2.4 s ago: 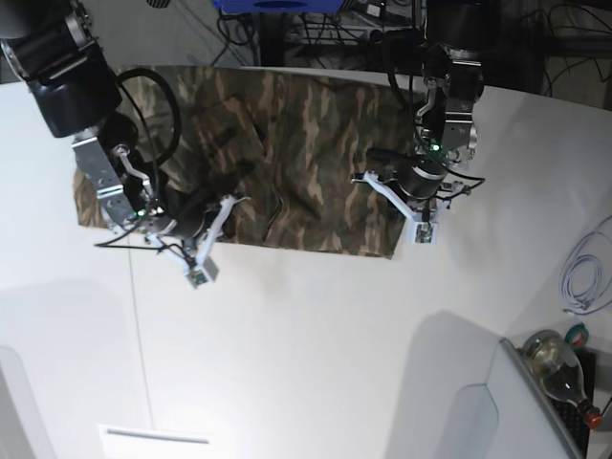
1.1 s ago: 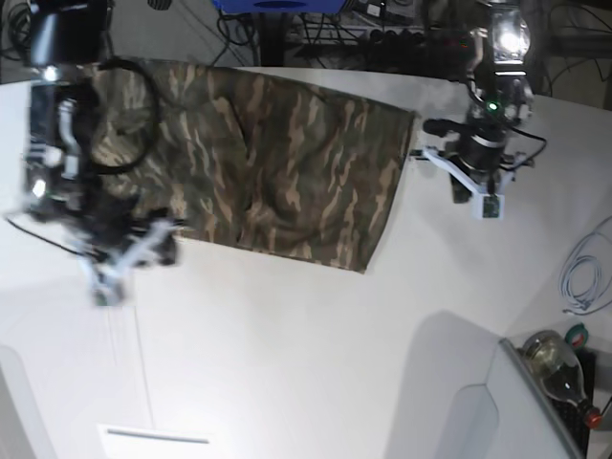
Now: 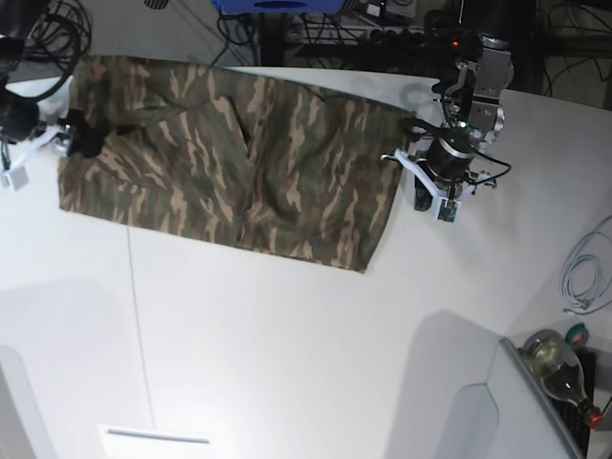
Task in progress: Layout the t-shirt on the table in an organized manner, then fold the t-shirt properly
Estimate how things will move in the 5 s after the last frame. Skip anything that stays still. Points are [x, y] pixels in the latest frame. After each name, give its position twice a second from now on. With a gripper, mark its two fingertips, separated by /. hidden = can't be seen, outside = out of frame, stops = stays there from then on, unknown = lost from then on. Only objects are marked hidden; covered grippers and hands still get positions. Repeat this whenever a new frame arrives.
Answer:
camouflage t-shirt: [232, 159] [232, 159] [234, 162] [240, 181] [250, 187] [261, 188] [269, 186] [273, 186] stops
robot's left gripper: [419, 206]/[418, 206] [415, 206]/[415, 206] [396, 202]/[396, 202] [360, 198]/[360, 198] [329, 197]/[329, 197] [329, 198]/[329, 197] [331, 195]/[331, 195] [440, 179]/[440, 179] [552, 155]/[551, 155] [555, 155]/[555, 155] [576, 150]/[575, 150]
robot's right gripper: [102, 151]/[68, 140] [153, 132]/[116, 129] [148, 152]/[129, 149] [149, 209]/[147, 208] [192, 230]/[189, 229] [254, 215]/[251, 214] [283, 213]/[265, 210] [308, 208]/[268, 211] [351, 195]/[309, 205] [393, 175]/[352, 190] [301, 201]/[296, 203]

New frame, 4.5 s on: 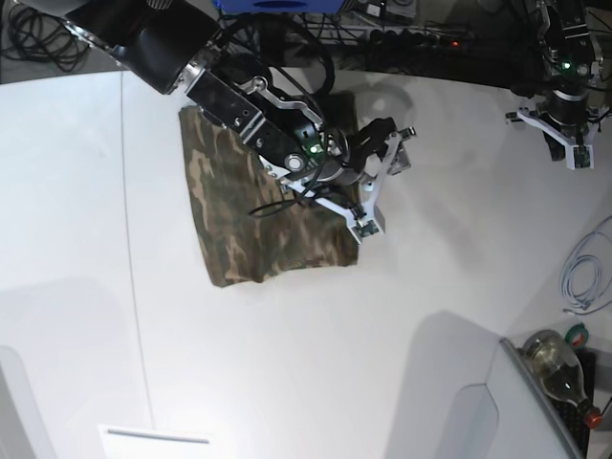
camouflage t-shirt: [275, 186] [276, 186] [276, 186] [276, 186] [279, 186] [276, 184] [264, 193] [256, 199] [256, 199] [262, 195] [270, 189]
robot's left gripper: [555, 155]/[555, 155] [576, 150]/[575, 150] [546, 155]/[546, 155] [378, 229]/[378, 229] [345, 204]/[345, 204] [345, 202]/[345, 202] [345, 205]/[345, 205] [348, 209]/[348, 209] [375, 201]/[355, 204] [348, 193]/[307, 196] [319, 185]/[315, 185]
robot's right gripper: [393, 175]/[352, 190] [301, 201]/[296, 203] [301, 150]/[300, 151] [228, 285]/[227, 285] [211, 287]/[210, 287] [190, 276]/[189, 276] [212, 281]/[212, 281] [222, 301]/[222, 301] [163, 263]/[163, 263] [165, 241]/[164, 241] [147, 222]/[147, 222]

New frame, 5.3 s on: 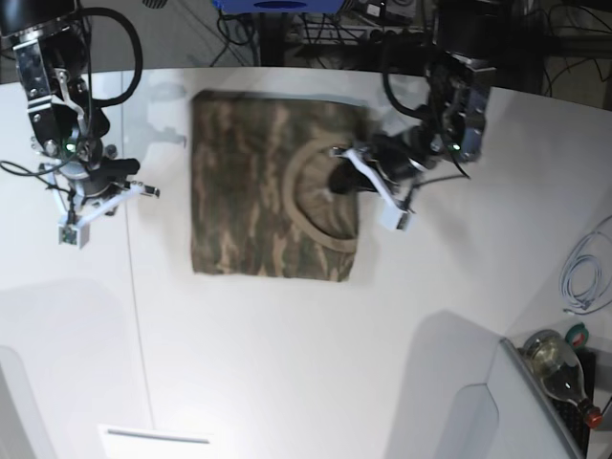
camouflage t-shirt: [275, 186] [298, 181] [260, 181] [246, 178] stops
robot's left gripper: [340, 186]/[336, 185] [343, 218]/[341, 214] [255, 235]/[255, 230] [248, 237]/[248, 232] [249, 243]/[248, 235] [242, 318]/[238, 266] [363, 246]/[363, 245] [383, 39]/[383, 39] outside outside [369, 4]/[369, 4]
robot's right gripper: [110, 218]/[110, 218] [109, 216]/[108, 216] [62, 185]/[61, 185] [58, 180]/[58, 180] [58, 183]/[58, 182] [59, 187]/[59, 186] [61, 151]/[61, 151] outside outside [133, 8]/[132, 8] [127, 22]/[127, 23]

